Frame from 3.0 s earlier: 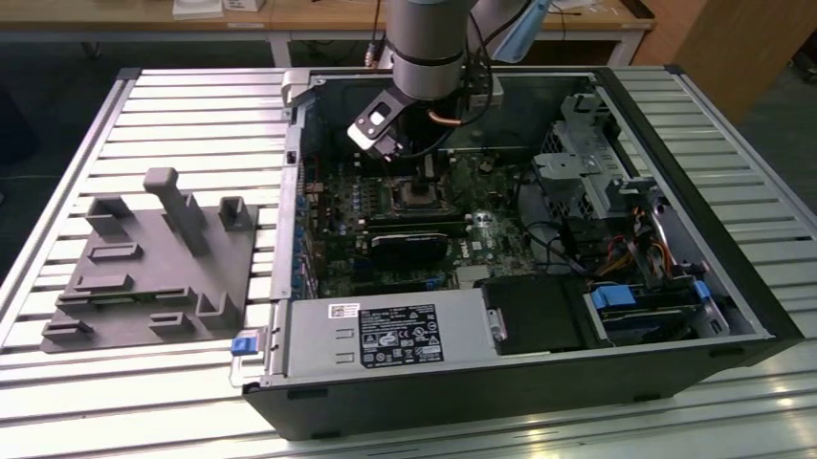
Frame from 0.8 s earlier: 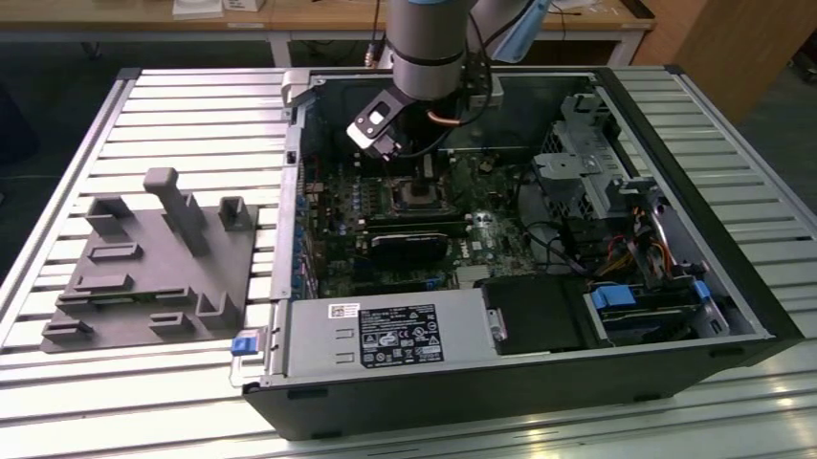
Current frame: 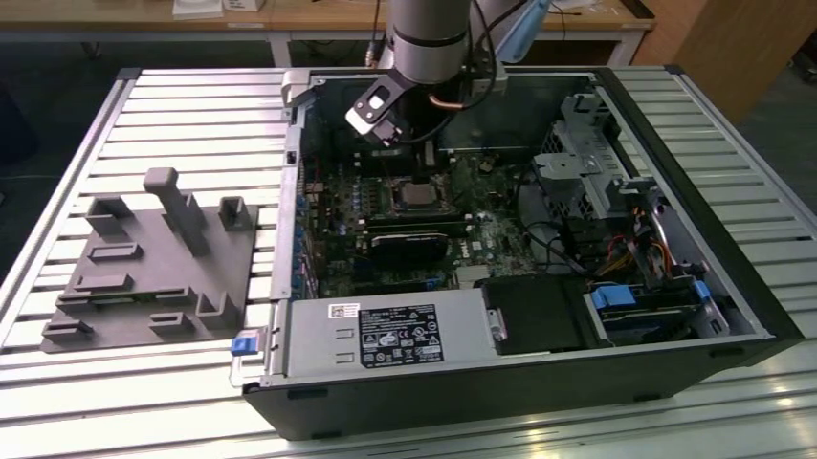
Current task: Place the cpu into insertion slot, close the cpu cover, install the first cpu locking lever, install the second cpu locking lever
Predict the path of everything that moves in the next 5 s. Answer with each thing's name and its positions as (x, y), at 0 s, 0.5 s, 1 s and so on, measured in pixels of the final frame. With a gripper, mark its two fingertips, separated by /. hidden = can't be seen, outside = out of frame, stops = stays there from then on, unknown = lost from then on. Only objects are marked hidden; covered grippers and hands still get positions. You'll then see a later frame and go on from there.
gripper: (422, 189)/(421, 189) (423, 180)/(423, 180) (424, 172)/(424, 171) (424, 167)/(424, 167) (425, 167)/(424, 166) (425, 166)/(425, 166) (425, 164)/(425, 164) (425, 162)/(425, 162) (426, 162)/(426, 162) (429, 162)/(429, 162) (434, 162)/(434, 162)

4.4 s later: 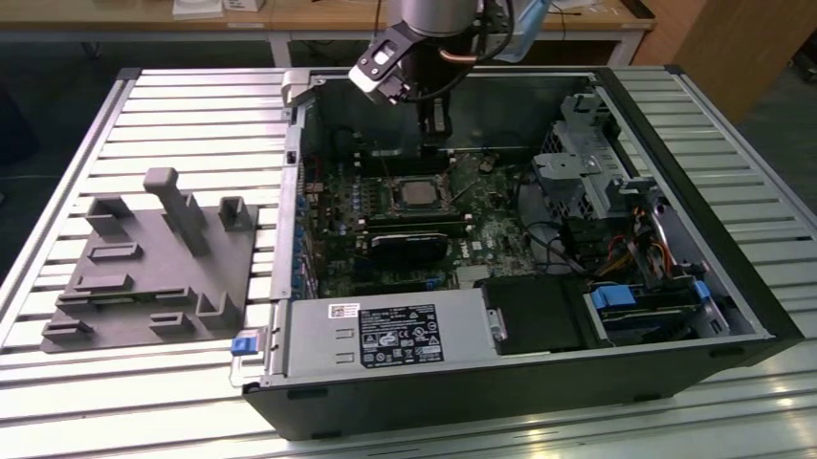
gripper: (428, 162)/(428, 162) (433, 162)/(433, 162) (438, 162)/(438, 161) (443, 161)/(443, 161) (449, 161)/(449, 161) (457, 161)/(457, 161) (464, 160)/(464, 160) (470, 160)/(470, 160) (475, 160)/(474, 160) (478, 160)/(478, 159) (483, 160)/(482, 159)

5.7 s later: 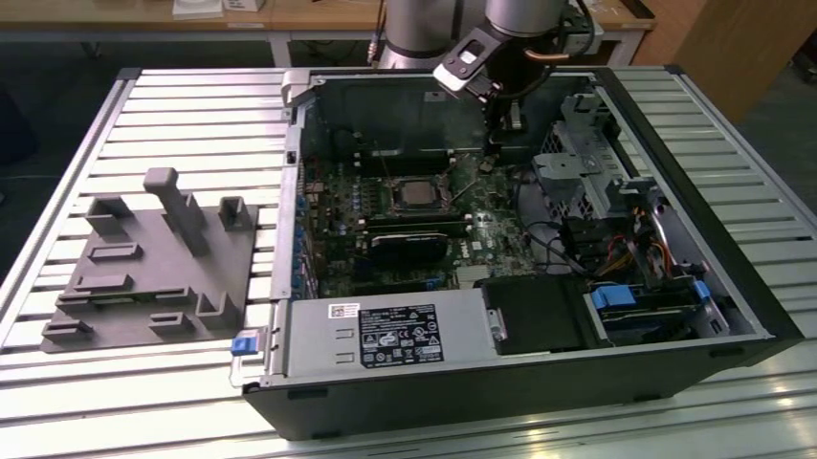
gripper: (489, 159)/(489, 159) (489, 160)/(489, 159) (489, 162)/(489, 162) (488, 165)/(488, 164) (487, 168)/(487, 167) (486, 172)/(486, 172) (485, 176)/(485, 176) (485, 177)/(484, 177) (483, 177)/(482, 177) (478, 177)/(478, 177) (473, 178)/(473, 177)

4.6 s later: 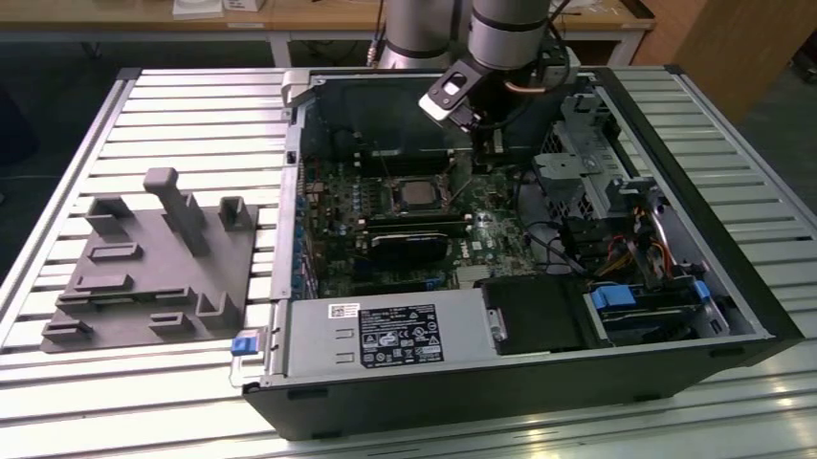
metal CPU socket cover: (458, 181) (454, 179) (451, 178) (449, 178) (447, 177) (445, 176) (440, 176) (429, 182) (419, 195) stops
gripper: (477, 178)/(477, 177) (472, 178)/(472, 178) (469, 178)/(469, 178) (466, 178)/(466, 178) (465, 178)/(465, 178) (463, 178)/(463, 178) (456, 179)/(456, 179) (450, 180)/(450, 180) (443, 181)/(443, 181) (437, 183)/(437, 183) (430, 186)/(430, 186)

